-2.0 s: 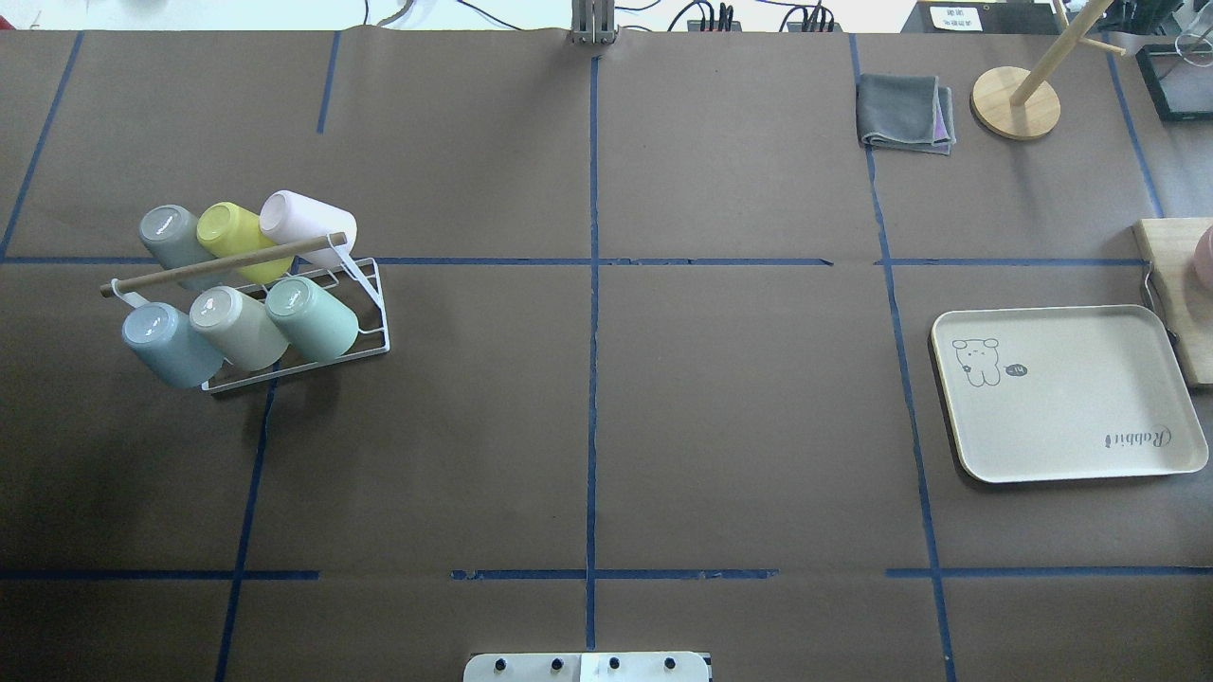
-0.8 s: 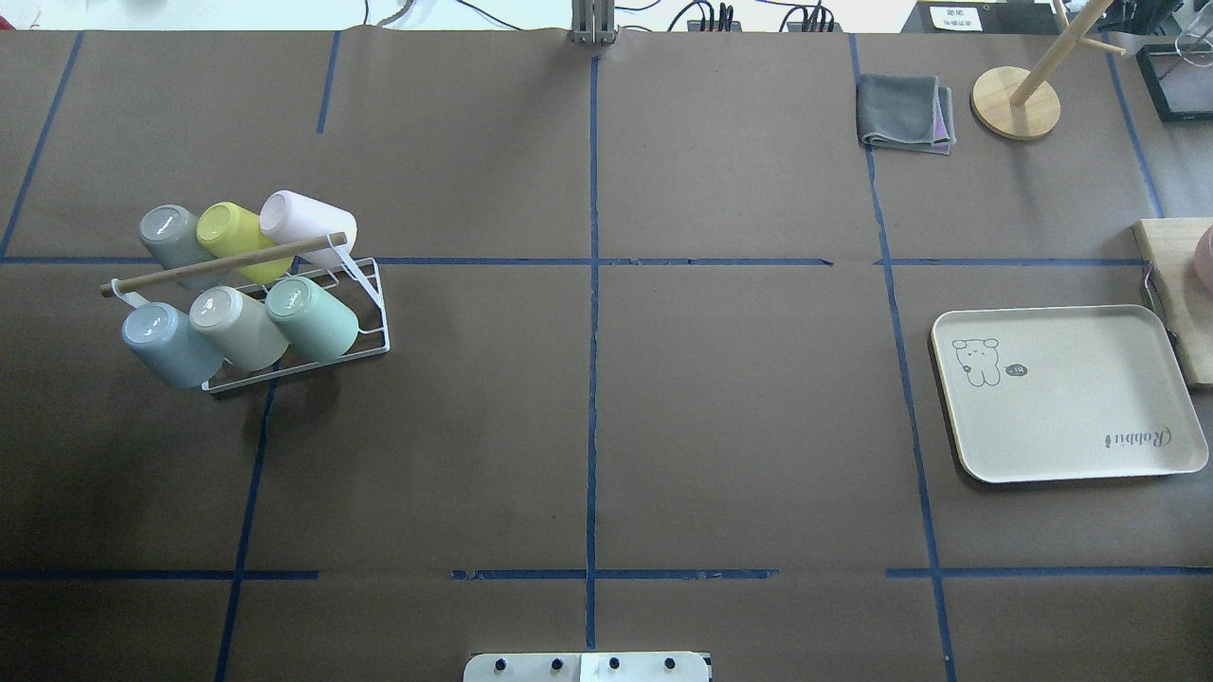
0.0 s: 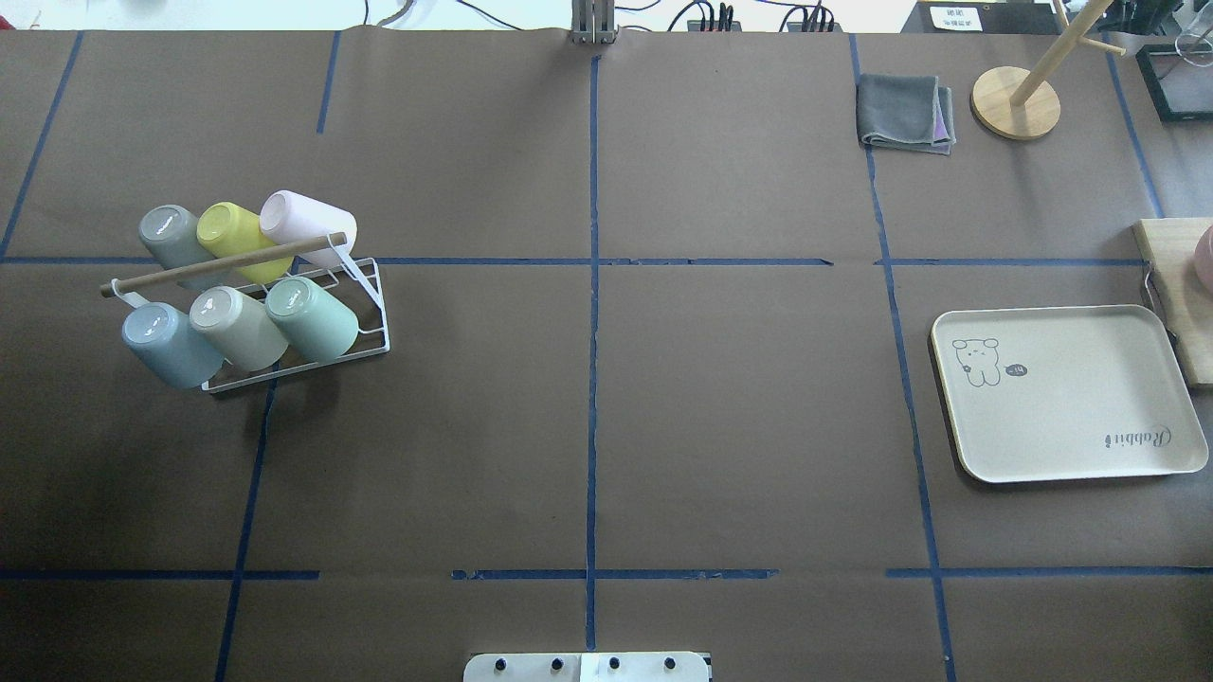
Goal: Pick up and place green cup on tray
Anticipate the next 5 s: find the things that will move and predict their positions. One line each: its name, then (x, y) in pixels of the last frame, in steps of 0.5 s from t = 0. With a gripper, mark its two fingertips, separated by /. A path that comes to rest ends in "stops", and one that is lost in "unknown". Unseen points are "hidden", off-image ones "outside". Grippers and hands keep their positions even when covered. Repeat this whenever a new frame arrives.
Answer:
cream rabbit tray: (1067, 392) (1067, 392) (1067, 392) (1067, 392) (1067, 392) (1067, 392) (1067, 392) (1066, 370) (1065, 342) (1064, 314) (976, 273)
robot's right gripper: outside outside (1188, 359)/outside (1183, 385)/outside (1172, 406)/outside (1171, 416)/outside (1173, 413)/(1195, 413) (1181, 412)/(1186, 412) (1172, 398)/(1176, 398) (1190, 348)/(1193, 349) (1183, 276)/(1186, 277)

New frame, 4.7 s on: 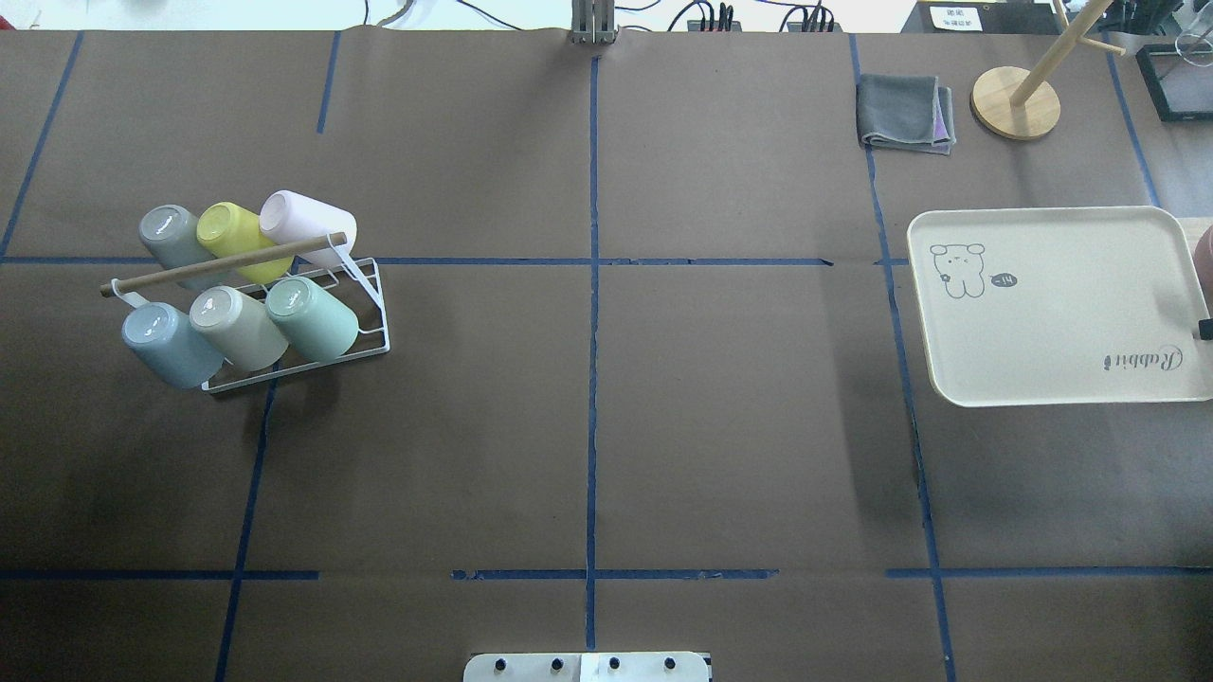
cream rabbit tray: (1063, 305) (935, 257) (807, 209) (686, 278) (601, 366) (575, 392) stops
robot's right gripper: (1200, 330)/(1203, 330) (1154, 250)/(1156, 251) (967, 233)/(970, 235) (814, 324)/(817, 325) (727, 402)/(730, 402) (697, 414)/(701, 414) (701, 415)/(704, 416) (700, 414)/(711, 415) (680, 402)/(734, 405) (705, 365)/(777, 374) (773, 321)/(848, 324)

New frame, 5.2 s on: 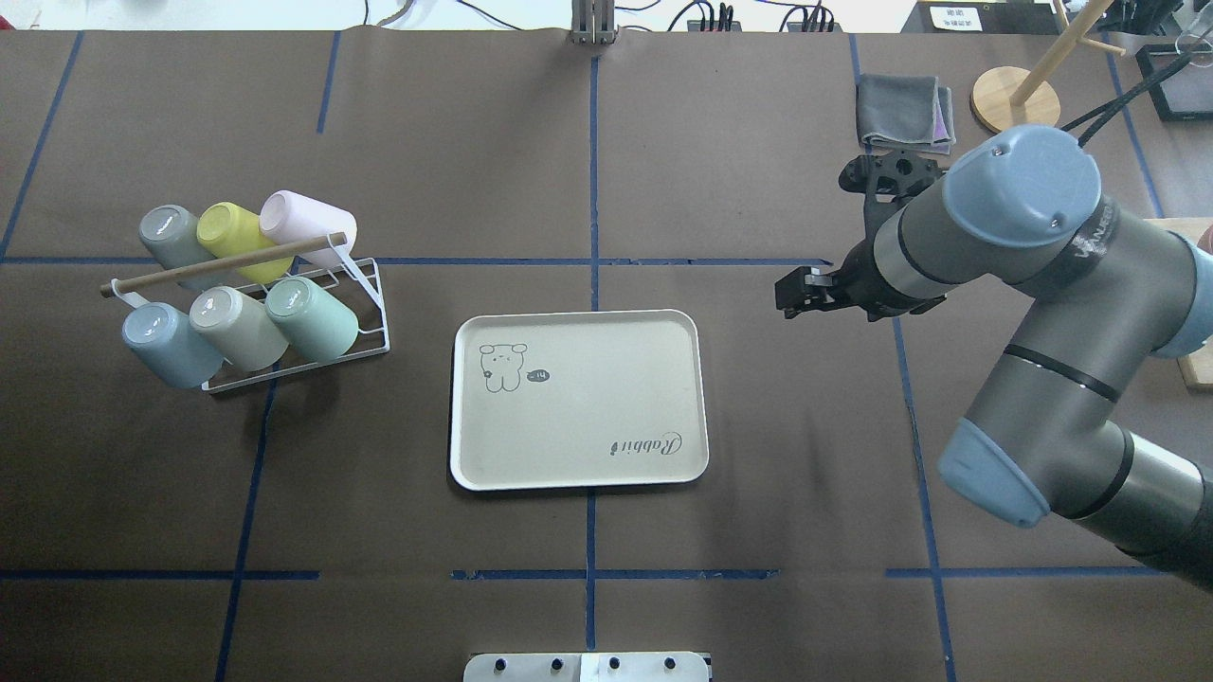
robot's left gripper: outside outside outside/(41, 246) (85, 160)/(99, 260) (169, 185)/(151, 276) (280, 251)/(224, 316) (326, 275)/(250, 320) (341, 297)/(264, 334) (352, 308)/(276, 343) (360, 307)/(285, 341) (351, 302)/(277, 336)
robot's right gripper: (811, 303)/(887, 303) (905, 273)/(981, 267) (963, 266)/(1038, 258) (997, 271)/(1073, 262) (1005, 280)/(1081, 271) (1011, 286)/(1087, 278) (1013, 290)/(1089, 283) (1018, 295)/(1094, 288) stops

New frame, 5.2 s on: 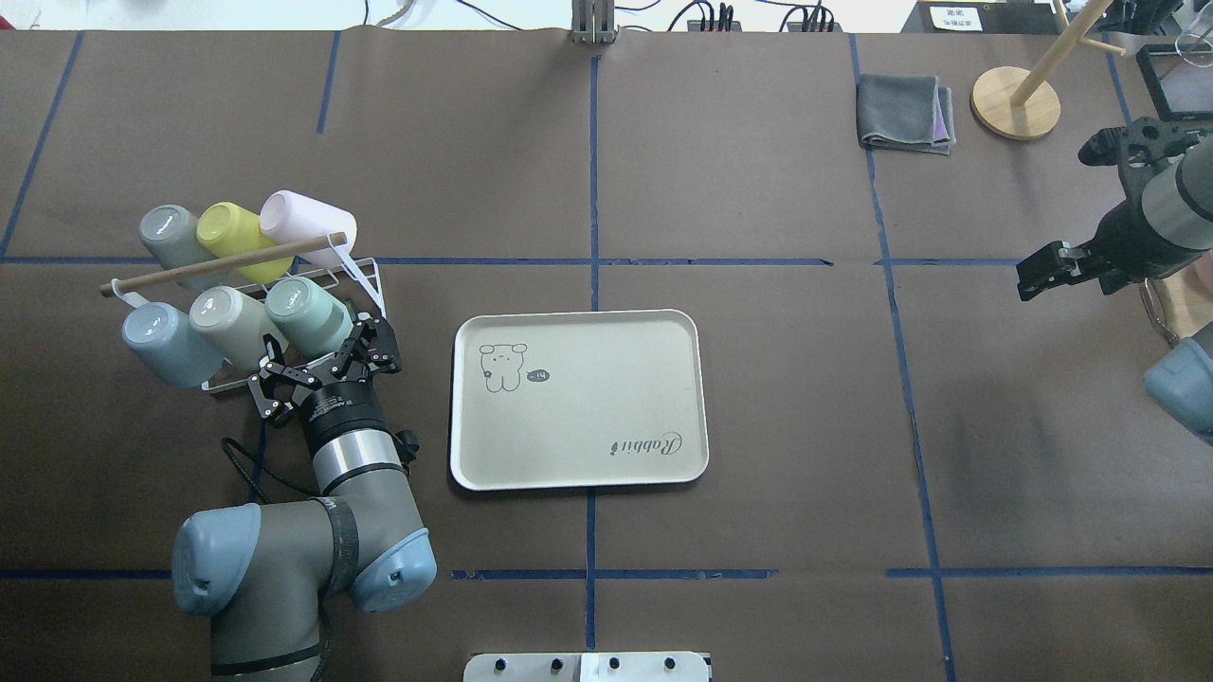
green cup: (311, 316) (309, 318) (306, 311) (302, 293) (297, 284) (297, 286) (301, 297) (305, 312) (297, 308) (288, 301) (274, 288)
robot's left gripper: (348, 301)/(274, 334) (343, 304)/(270, 335) (339, 290)/(283, 317) (334, 275)/(284, 300) (329, 265)/(278, 290) (327, 269)/(277, 293) (333, 281)/(282, 304) (338, 297)/(286, 319) (331, 293)/(278, 316) (324, 285)/(269, 308) (294, 269)/(237, 294)

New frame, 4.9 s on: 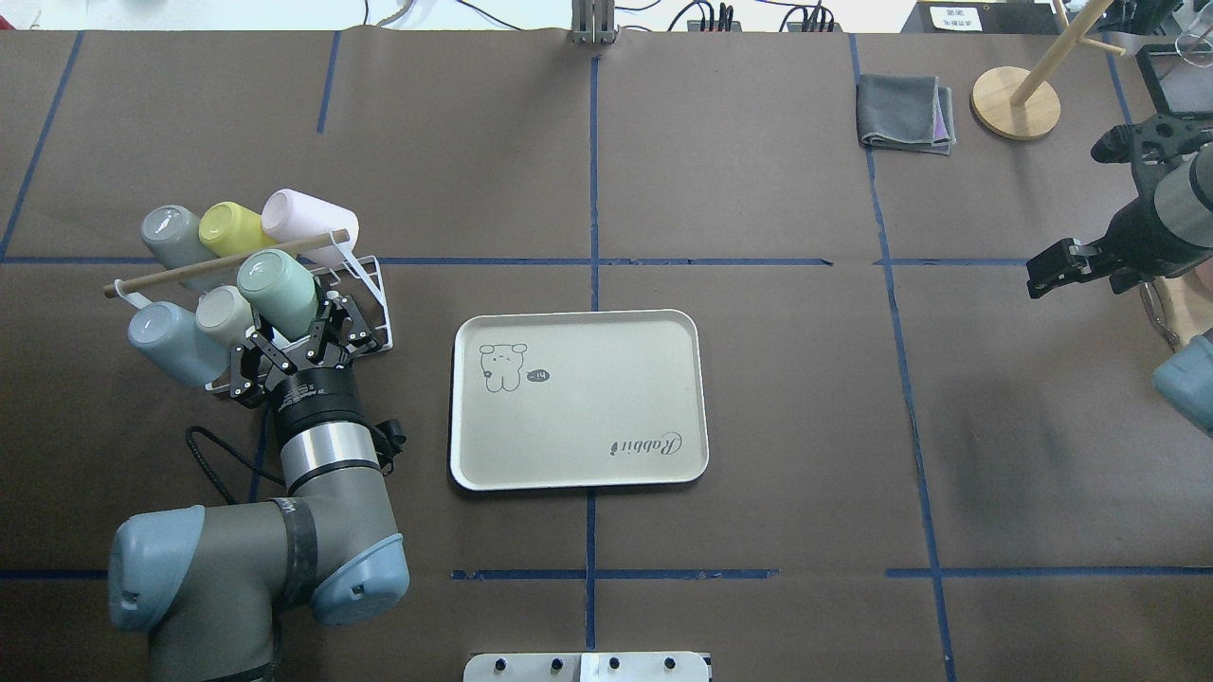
green cup: (281, 294) (222, 242) (201, 188) (258, 196) (341, 227) (432, 242) (520, 257) (551, 295) (563, 317) (581, 324) (584, 330)
robot's left gripper: (298, 270)/(241, 295) (266, 226)/(209, 256) (253, 155)/(201, 199) (286, 158)/(264, 218) (342, 189)/(360, 255) (408, 213)/(453, 268) (497, 236)/(549, 273) (532, 276)/(581, 307) (550, 301)/(595, 329) (569, 311)/(612, 339) (570, 316)/(611, 344)

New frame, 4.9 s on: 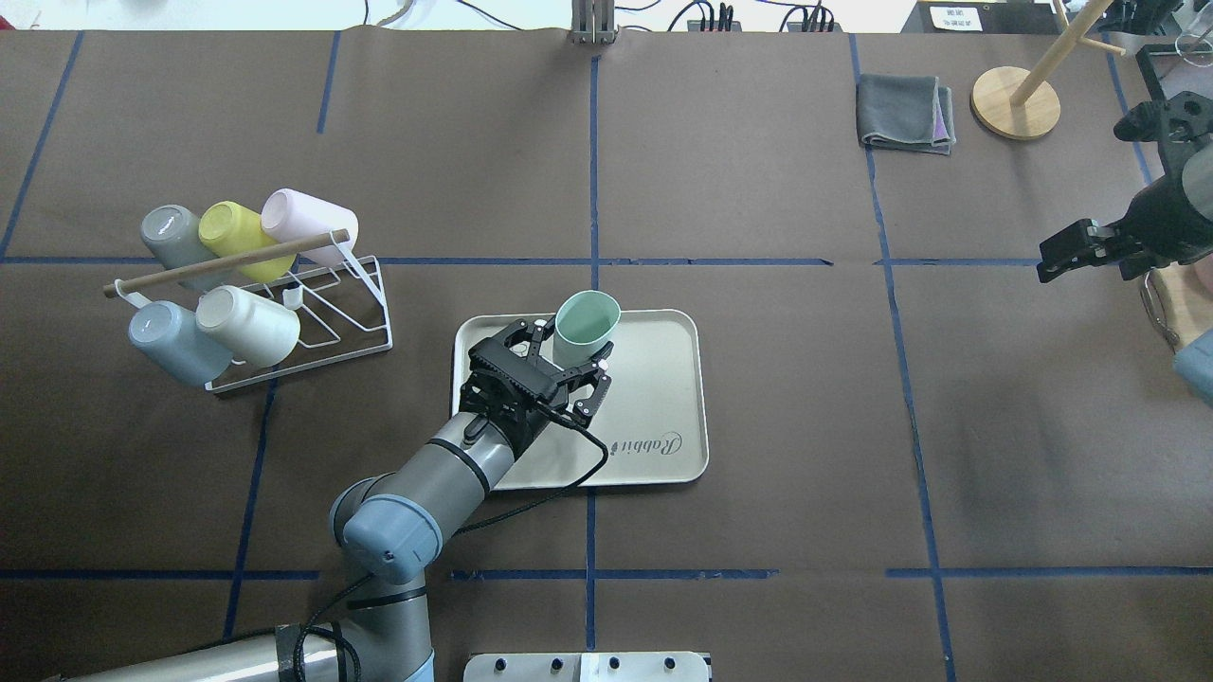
robot's left gripper: (570, 316)/(612, 344) (570, 315)/(612, 344) (569, 314)/(611, 343) (563, 313)/(613, 346) (559, 310)/(616, 351) (568, 291)/(630, 339) (566, 206)/(635, 259) (450, 80)/(518, 126) (184, 1)/(247, 33) outside/(6, 23) outside
robot's right gripper: (1042, 276)/(1120, 273) (1043, 277)/(1121, 274) (1044, 281)/(1121, 278) (1044, 285)/(1121, 283) (1045, 286)/(1122, 284) (1047, 287)/(1124, 285) (1055, 279)/(1132, 276) (1074, 263)/(1149, 260) (1088, 254)/(1162, 251) (1092, 254)/(1166, 251) (1116, 242)/(1190, 236)

